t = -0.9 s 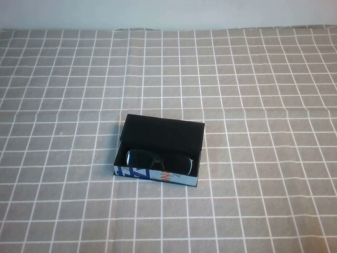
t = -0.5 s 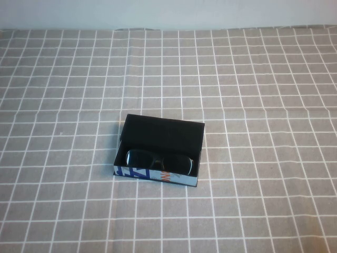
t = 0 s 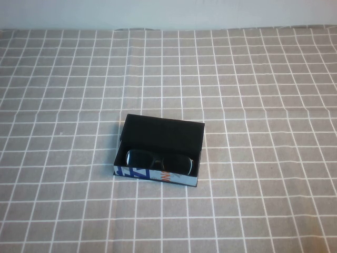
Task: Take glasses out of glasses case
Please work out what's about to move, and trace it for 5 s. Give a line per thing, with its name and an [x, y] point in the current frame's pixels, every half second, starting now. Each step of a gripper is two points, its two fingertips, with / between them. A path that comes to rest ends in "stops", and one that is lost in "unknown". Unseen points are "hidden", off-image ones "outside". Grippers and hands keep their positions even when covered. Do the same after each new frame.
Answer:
black sunglasses: [160, 163] [160, 163] [160, 163] [160, 163] [160, 164] [161, 169] [161, 169] [161, 168] [167, 167] [198, 173] [228, 179]
robot's right gripper: outside outside outside outside [246, 141]/[246, 141] [162, 162]/[164, 156] [161, 171]/[163, 158] [160, 171]/[162, 158] [161, 167]/[162, 162] [188, 133]/[190, 131] [235, 171]/[237, 172]

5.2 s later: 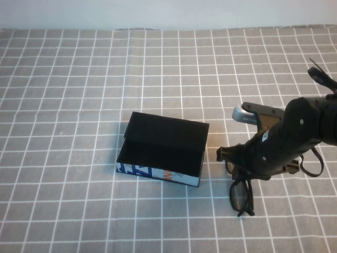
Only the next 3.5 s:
robot's right gripper: [235, 180]/[238, 180] [242, 175]/[257, 177] [297, 209]/[298, 209] [335, 193]/[335, 193] outside outside outside outside

